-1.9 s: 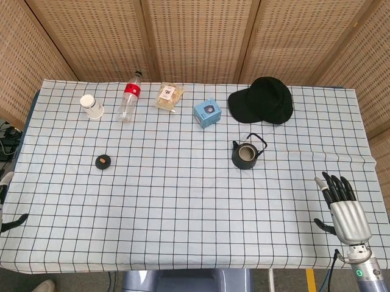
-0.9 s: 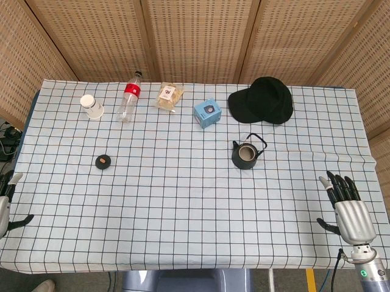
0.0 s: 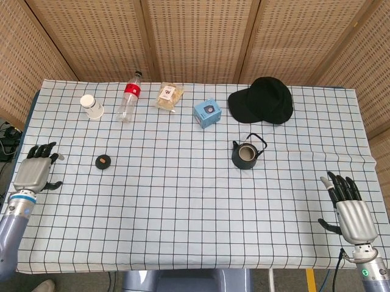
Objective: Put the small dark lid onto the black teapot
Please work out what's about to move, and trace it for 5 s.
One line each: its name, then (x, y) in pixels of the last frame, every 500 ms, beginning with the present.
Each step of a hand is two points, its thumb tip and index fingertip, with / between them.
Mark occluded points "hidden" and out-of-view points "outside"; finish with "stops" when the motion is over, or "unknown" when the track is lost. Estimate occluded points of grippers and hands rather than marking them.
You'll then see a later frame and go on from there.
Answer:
small dark round lid: (103, 162) (103, 162) (103, 162) (103, 161) (103, 163) (111, 158) (147, 151) (182, 153) (195, 159) stops
left robot hand: (62, 182)/(63, 158) (80, 173)/(85, 142) (96, 172)/(101, 148) (100, 172)/(105, 150) (101, 173)/(106, 152) (109, 168)/(115, 147) (144, 161)/(152, 140) (178, 162)/(189, 140) (187, 168)/(200, 142) (172, 167)/(187, 131) (87, 184)/(88, 142)
right robot hand: (318, 220)/(321, 177) (323, 217)/(327, 175) (327, 215)/(333, 173) (329, 214)/(336, 172) (329, 214)/(337, 172) (331, 214)/(338, 172) (332, 213)/(341, 171) (336, 212)/(347, 169) (338, 211)/(350, 168) (336, 214)/(346, 170) (333, 214)/(341, 172)

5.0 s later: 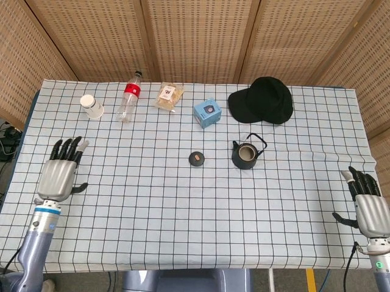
left robot hand: (87, 184)/(88, 142) (57, 202)/(48, 159) (51, 199)/(41, 157) (51, 198)/(42, 155) (50, 198)/(41, 154) (49, 198)/(39, 155) (50, 199)/(41, 156) (52, 200)/(43, 157) stops
right robot hand: (333, 214)/(341, 172) (319, 204)/(325, 161) (260, 186)/(256, 151) (227, 177)/(220, 149) (214, 175)/(207, 150) (207, 173)/(199, 148) (203, 171)/(195, 147) (199, 171)/(191, 146) (198, 169)/(190, 146) (198, 170)/(190, 148) (201, 166)/(193, 144)

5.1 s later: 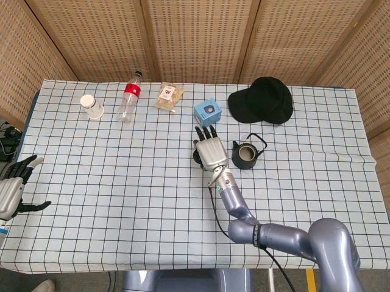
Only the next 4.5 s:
small dark round lid: (200, 156) (236, 153) (246, 152) stops
right robot hand: (202, 165)/(194, 144) (236, 164)/(232, 141) (246, 163)/(242, 139) (249, 163)/(244, 138) (250, 166)/(245, 136) (254, 172)/(250, 144) (249, 172)/(244, 150) (249, 176)/(245, 151) (260, 184)/(256, 148) (290, 196)/(292, 155)

